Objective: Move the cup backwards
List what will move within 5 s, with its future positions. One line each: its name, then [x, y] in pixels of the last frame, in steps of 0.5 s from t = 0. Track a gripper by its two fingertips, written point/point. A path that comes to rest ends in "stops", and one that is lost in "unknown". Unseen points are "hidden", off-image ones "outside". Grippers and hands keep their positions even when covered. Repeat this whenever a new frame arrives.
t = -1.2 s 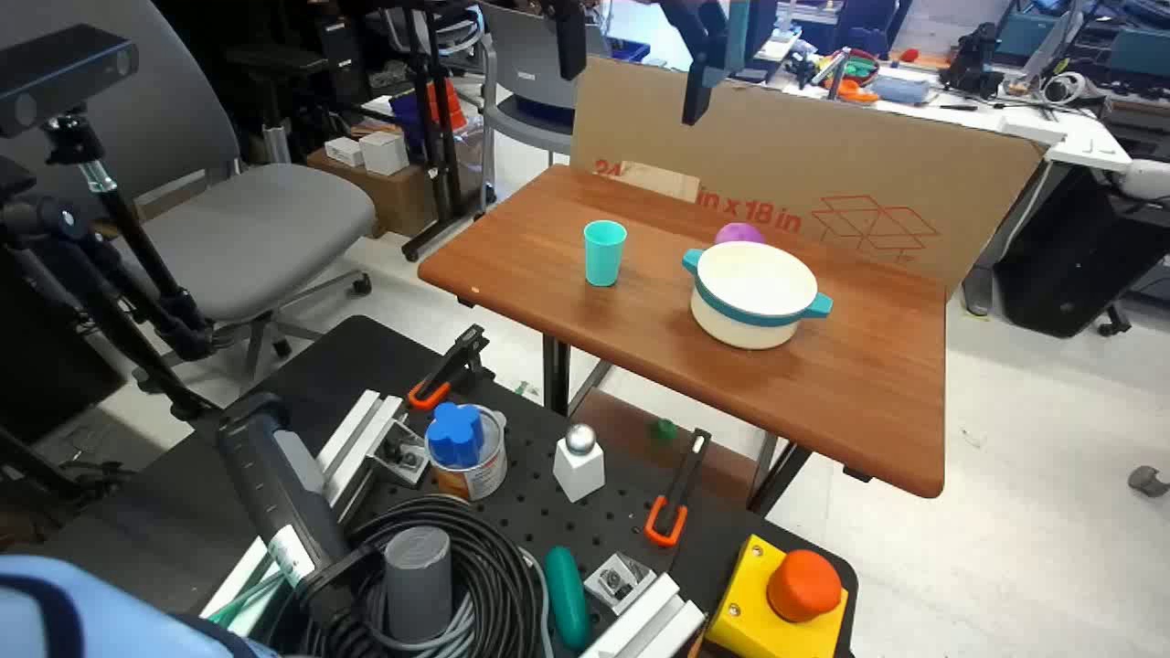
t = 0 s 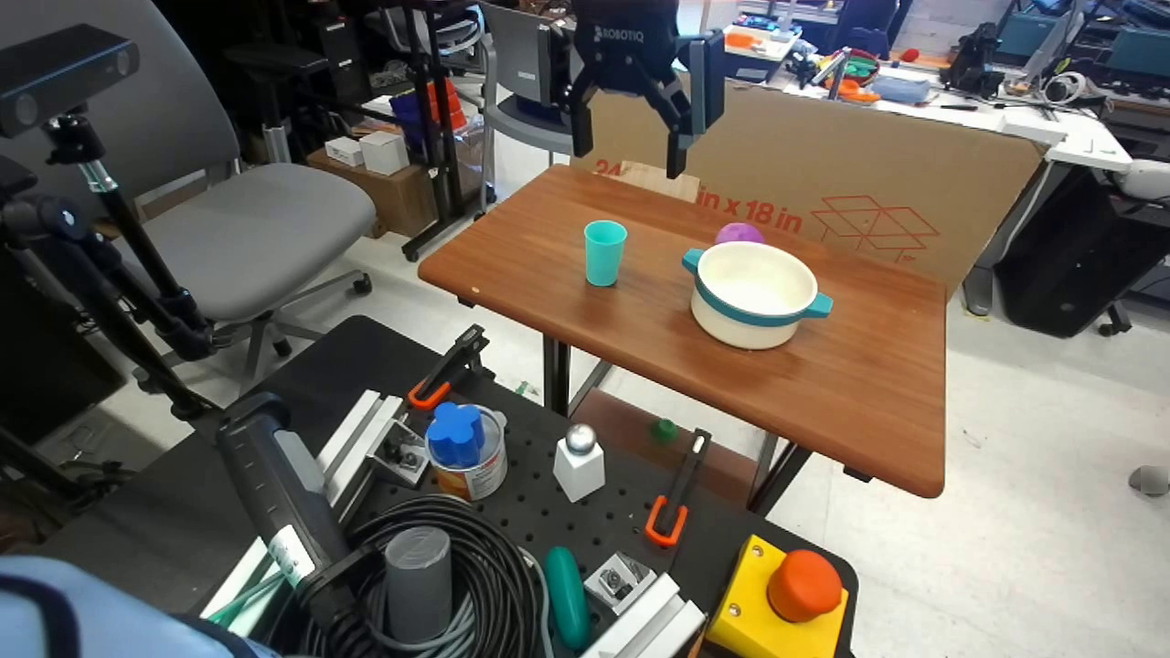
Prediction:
teal plastic cup: [603, 252] [603, 252] [603, 252] [603, 252] [597, 239] [586, 165] [597, 118] [625, 122] [628, 145] [628, 169] [629, 186]
gripper: [673, 173]/[588, 155] [667, 209]/[594, 194] [633, 234]/[565, 224] [640, 250]/[577, 243] [611, 248]/[579, 246] [603, 165]/[575, 163] [607, 91]/[577, 90] [643, 123]/[614, 122] [650, 176]/[624, 173] [644, 191]/[621, 186] [646, 173]/[597, 163]

